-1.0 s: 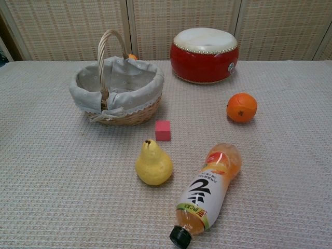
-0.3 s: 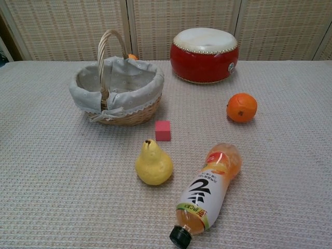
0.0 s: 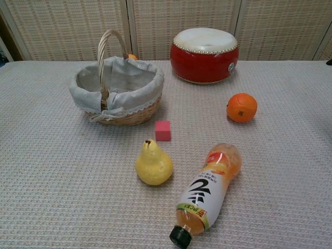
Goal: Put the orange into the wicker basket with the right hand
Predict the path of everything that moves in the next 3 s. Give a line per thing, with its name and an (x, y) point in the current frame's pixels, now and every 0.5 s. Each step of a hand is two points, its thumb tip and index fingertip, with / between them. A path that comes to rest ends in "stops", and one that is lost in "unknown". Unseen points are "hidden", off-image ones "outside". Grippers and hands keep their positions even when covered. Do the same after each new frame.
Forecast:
orange: (242, 107) (242, 107) (242, 107) (216, 91) (168, 55) (144, 70) (121, 88)
right robot hand: (331, 112)/(327, 63) (260, 123)/(252, 78) (234, 123)/(232, 84) (201, 101)/(203, 68) (152, 65)/(154, 30) (134, 78)/(135, 32) (139, 65)/(139, 12)

